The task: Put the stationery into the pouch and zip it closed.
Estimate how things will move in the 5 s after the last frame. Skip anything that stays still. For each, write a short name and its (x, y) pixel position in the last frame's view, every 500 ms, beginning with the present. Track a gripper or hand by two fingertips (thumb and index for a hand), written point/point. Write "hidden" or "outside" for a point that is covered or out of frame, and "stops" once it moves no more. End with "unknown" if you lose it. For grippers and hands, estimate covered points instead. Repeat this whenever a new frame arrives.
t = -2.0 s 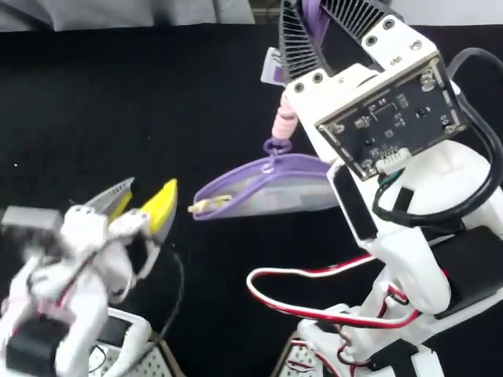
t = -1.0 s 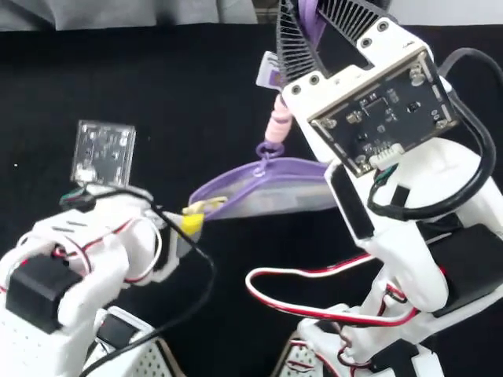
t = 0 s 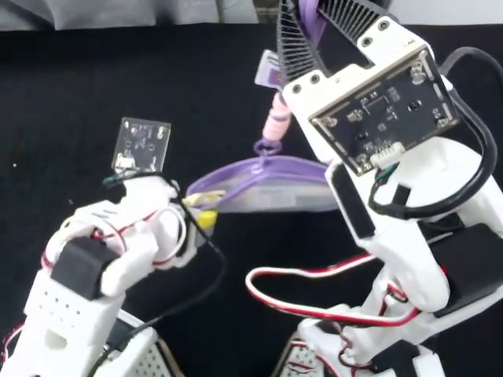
purple mesh zipper pouch: (267, 186) (267, 186) (269, 200) (271, 214) (269, 208) (267, 202) (266, 196) (268, 200) (270, 205) (254, 191) (210, 147)
yellow pen: (233, 195) (233, 195) (242, 207) (251, 219) (248, 213) (244, 208) (240, 202) hidden hidden hidden (157, 149)
left gripper: (181, 206)/(217, 212) (176, 200)/(215, 207) (184, 201)/(222, 205) (191, 202)/(229, 203) (187, 199)/(225, 200) (183, 197)/(220, 196) (178, 195)/(216, 192) (197, 206)/(226, 206) (216, 217)/(236, 220) (214, 196)/(227, 199) (181, 126)/(190, 128)
right gripper: (284, 0)/(299, 0) (284, 0)/(299, 0) (286, 1)/(300, 0) (287, 2)/(301, 0) (286, 2)/(300, 0) (285, 2)/(299, 0) (284, 2)/(299, 0) (282, 4)/(297, 1) (280, 7)/(294, 2) (292, 23)/(305, 18) (326, 60)/(336, 56)

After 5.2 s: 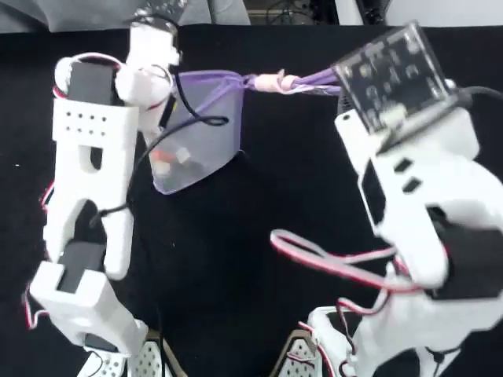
purple mesh zipper pouch: (193, 130) (216, 106) (232, 104) (224, 102) (217, 101) (218, 120) (233, 168) (246, 173) (271, 193) (263, 181) (231, 133)
yellow pen: (157, 149) (187, 114) (220, 124) (215, 117) (209, 110) (209, 119) (218, 152) (240, 164) (283, 202) (274, 205) (224, 147)
orange-capped marker: (161, 156) (185, 119) (224, 132) (220, 128) (216, 124) (214, 122) hidden hidden (292, 218) (273, 215) (227, 159)
white pen: hidden hidden hidden hidden hidden (207, 121) (219, 149) (245, 164) (285, 201) (271, 200) (232, 150)
teal glue stick: hidden hidden (196, 141) (191, 139) (186, 137) (186, 144) (194, 167) (240, 191) (302, 238) (283, 227) (253, 164)
white eraser: (184, 156) (204, 140) hidden hidden hidden (228, 130) hidden hidden (289, 221) (303, 212) (250, 152)
left gripper: (167, 98)/(174, 100) (200, 61)/(210, 61) (216, 75)/(225, 76) (204, 53)/(224, 56) (192, 32)/(224, 36) (151, 17)/(198, 18) (65, 11)/(134, 3) (74, 62)/(128, 55) (81, 104)/(128, 100) (94, 132)/(140, 120) (158, 148)/(207, 150)
right gripper: (340, 75)/(348, 71) (424, 61)/(432, 59) (468, 61)/(475, 60) (413, 38)/(422, 37) (359, 15)/(369, 14) (318, 5)/(329, 3) (296, 13)/(309, 9) (297, 4)/(310, 0) outside outside outside

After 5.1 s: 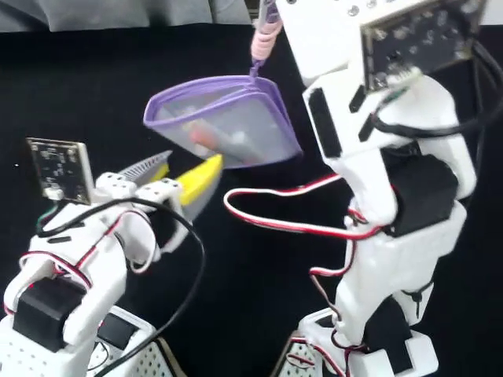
purple mesh zipper pouch: (224, 123) (226, 130) (207, 151) (185, 181) (177, 169) (171, 161) (172, 161) (172, 159) (172, 166) (173, 200) (157, 193)
yellow pen: (214, 136) (214, 141) hidden hidden hidden hidden (193, 161) (191, 159) (189, 162) (196, 196) hidden
orange-capped marker: (218, 148) (220, 149) hidden hidden (181, 161) (182, 165) (182, 165) (181, 164) (177, 165) hidden hidden
white pen: (224, 140) (226, 143) hidden hidden hidden hidden (189, 152) (188, 149) (185, 149) hidden hidden
teal glue stick: (248, 151) (248, 157) hidden hidden hidden hidden hidden (209, 174) (202, 163) hidden hidden
white eraser: (240, 140) (240, 146) hidden hidden (196, 188) (196, 190) (196, 191) (194, 192) (182, 190) hidden hidden
left gripper: (171, 152)/(221, 156) (160, 139)/(202, 141) (128, 130)/(163, 136) (104, 130)/(130, 141) (83, 169)/(117, 161) (112, 221)/(146, 228) (139, 199)/(177, 202) (144, 161)/(179, 162) (154, 153)/(167, 152) (170, 163)/(185, 166) (152, 158)/(165, 161)
right gripper: outside outside outside (78, 49)/(90, 35) (99, 22)/(112, 9) (103, 11)/(116, 1) (109, 3)/(123, 0) (131, 0)/(144, 0) (189, 0)/(200, 0) outside outside

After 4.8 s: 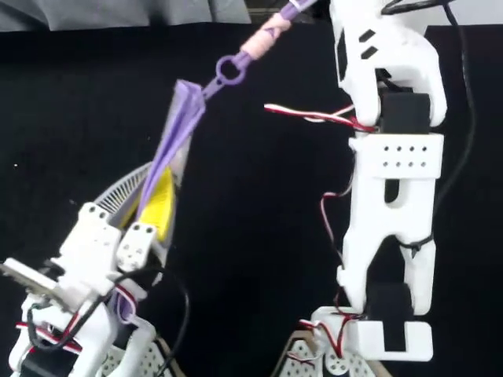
purple mesh zipper pouch: (159, 196) (156, 188) (153, 185) (140, 177) (242, 192) (249, 190) (244, 184) (229, 179) (236, 201) (244, 208) (251, 211)
yellow pen: hidden hidden hidden (159, 196) (253, 203) (265, 203) (259, 196) (246, 197) (244, 219) (242, 216) (240, 206)
orange-capped marker: hidden (160, 181) (157, 181) (145, 177) (227, 191) (245, 197) (235, 192) (219, 192) hidden hidden hidden
white pen: hidden hidden (169, 181) (161, 177) (248, 182) (266, 176) (257, 174) (236, 188) hidden hidden hidden
teal glue stick: hidden hidden hidden (159, 232) (253, 218) (268, 218) (264, 215) (254, 221) hidden hidden hidden
white eraser: hidden hidden hidden hidden (202, 209) (212, 215) (208, 216) (200, 221) hidden hidden hidden
left gripper: (156, 162)/(169, 166) (147, 152)/(160, 154) (138, 147)/(152, 149) (109, 134)/(124, 134) (0, 224)/(0, 224) (20, 175)/(23, 175) (101, 141)/(108, 141) (115, 154)/(127, 155) (138, 172)/(176, 178) (170, 206)/(210, 228) (204, 244)/(240, 285)
right gripper: outside outside outside outside (314, 35)/(324, 33) (325, 39)/(335, 37) (332, 24)/(341, 21) outside (279, 0)/(299, 0) (259, 0)/(277, 0) (234, 0)/(249, 0)
human hand: outside (354, 371)/(369, 344) (292, 374)/(326, 346) (283, 374)/(318, 338) (384, 374)/(405, 346) (395, 375)/(413, 355) outside outside outside outside outside

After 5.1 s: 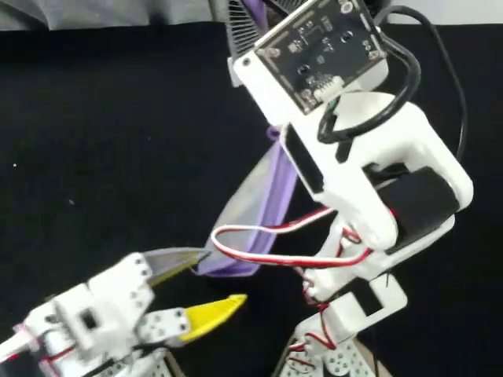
purple mesh zipper pouch: (253, 212) (250, 209) (236, 193) (223, 173) (226, 169) (220, 169) (199, 175) (182, 174) (203, 130) (216, 139) (221, 144)
yellow pen: (240, 204) (240, 204) hidden hidden hidden hidden (214, 181) (204, 176) (213, 154) (230, 148) (233, 153)
orange-capped marker: hidden hidden hidden hidden hidden hidden (193, 220) (178, 217) (183, 151) (213, 136) (216, 139)
white pen: hidden hidden hidden hidden hidden hidden hidden (206, 179) (219, 144) (226, 137) (230, 141)
teal glue stick: hidden hidden hidden hidden hidden hidden (222, 185) (219, 188) (220, 171) (223, 169) (224, 174)
white eraser: hidden hidden hidden hidden hidden hidden hidden (176, 236) (173, 173) (175, 153) (179, 155)
left gripper: (211, 251)/(246, 296) (227, 240)/(258, 275) (216, 208)/(228, 218) (193, 202)/(211, 209) (194, 197)/(210, 204) (185, 192)/(211, 202) (162, 186)/(215, 203) (64, 178)/(139, 180) (40, 192)/(116, 183) (45, 198)/(116, 185) (56, 196)/(121, 181)
right gripper: (229, 0)/(244, 0) (226, 0)/(240, 0) (246, 0)/(259, 0) (322, 0)/(332, 0) outside outside (314, 31)/(324, 30) (305, 63)/(314, 61) (292, 108)/(300, 108) (286, 114)/(295, 114) (270, 101)/(279, 101)

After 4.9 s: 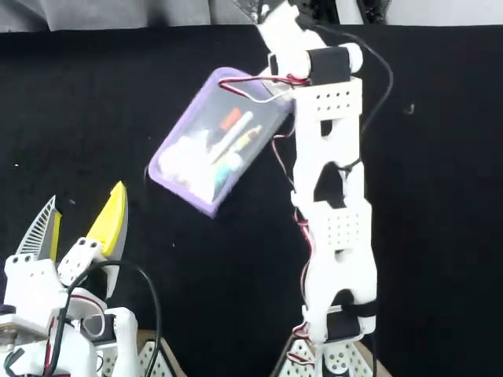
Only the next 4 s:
purple mesh zipper pouch: (220, 141) (222, 153) (230, 155) stops
yellow pen: (233, 151) (232, 163) (236, 168) stops
orange-capped marker: (215, 137) (220, 149) (220, 154) stops
white pen: (229, 137) (232, 153) (233, 160) stops
teal glue stick: (224, 172) (222, 181) (219, 186) stops
left gripper: (55, 196)/(121, 181) (58, 196)/(123, 181) (74, 199)/(115, 188) (91, 217)/(109, 212) (106, 231)/(115, 230) (108, 245)/(116, 244) stops
right gripper: (275, 98)/(284, 98) (248, 114)/(258, 110) (282, 90)/(300, 77) (334, 102)/(360, 93) (355, 131)/(380, 126) (349, 188)/(367, 185) (343, 212)/(356, 210) (338, 228)/(347, 226) (338, 228)/(347, 226)

